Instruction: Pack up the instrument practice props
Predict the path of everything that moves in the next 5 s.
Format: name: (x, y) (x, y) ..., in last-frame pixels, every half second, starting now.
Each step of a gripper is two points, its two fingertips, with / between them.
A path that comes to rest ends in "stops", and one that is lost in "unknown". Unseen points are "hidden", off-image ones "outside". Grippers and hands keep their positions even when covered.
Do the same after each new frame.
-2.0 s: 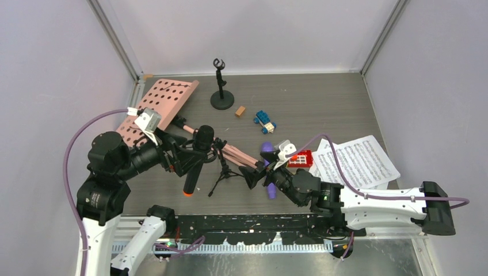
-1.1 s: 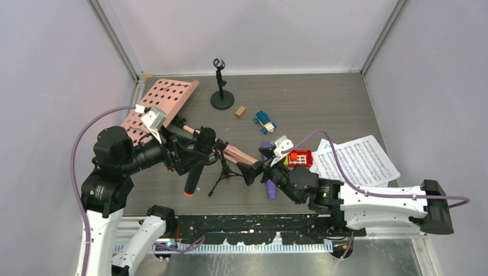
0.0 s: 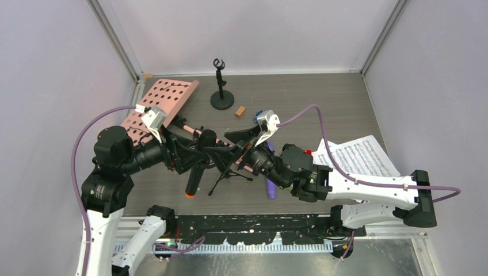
black microphone with orange end: (198, 162) (198, 162) (201, 158) (203, 153) (208, 140) (223, 118) (259, 115) (283, 142) (283, 163) (278, 167) (277, 164)
robot's right gripper: (205, 148)/(224, 133) (197, 143)/(213, 134) (198, 139)/(210, 132) (198, 133)/(210, 124) (208, 118)/(220, 110) (222, 95)/(235, 88) (271, 82)/(285, 77) (281, 124)/(296, 120) (284, 147)/(298, 145) (271, 150)/(283, 149) (270, 150)/(282, 149)

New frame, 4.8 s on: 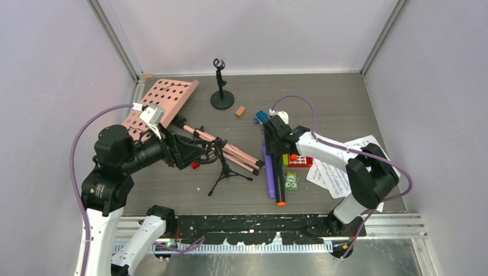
black tripod microphone stand with shock mount: (220, 162) (220, 162) (220, 162) (220, 162) (220, 162) (220, 162) (217, 160) (218, 148) (247, 91) (257, 63) (254, 65)
robot's left gripper: (192, 140)/(205, 147) (192, 140)/(205, 147) (193, 139)/(205, 147) (192, 139)/(205, 147) (190, 134)/(207, 144) (171, 128)/(192, 138) (158, 133)/(182, 137) (140, 139)/(167, 136) (151, 143)/(176, 140) (156, 145)/(181, 143) (159, 145)/(184, 144)
robot's right gripper: (270, 151)/(282, 150) (270, 145)/(282, 145) (265, 139)/(283, 139) (266, 126)/(289, 125) (245, 163)/(257, 146) (214, 163)/(224, 143) (214, 149)/(215, 146) (214, 138)/(216, 135) (263, 61)/(266, 60) (258, 55)/(261, 55) (256, 53)/(258, 52)

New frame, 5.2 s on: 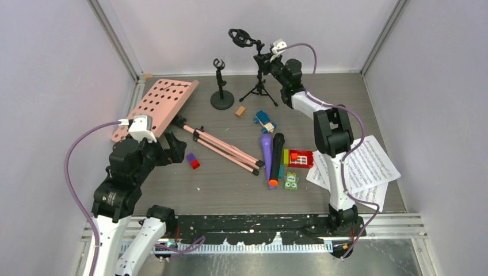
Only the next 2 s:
robot's left gripper: (160, 144)/(185, 142) (162, 144)/(186, 142) (166, 150)/(190, 145) (164, 158)/(188, 152) (164, 159)/(187, 154)
robot's right gripper: (253, 57)/(255, 56) (252, 73)/(267, 66) (288, 74)/(308, 80) (310, 129)/(328, 137) (320, 144)/(341, 149)

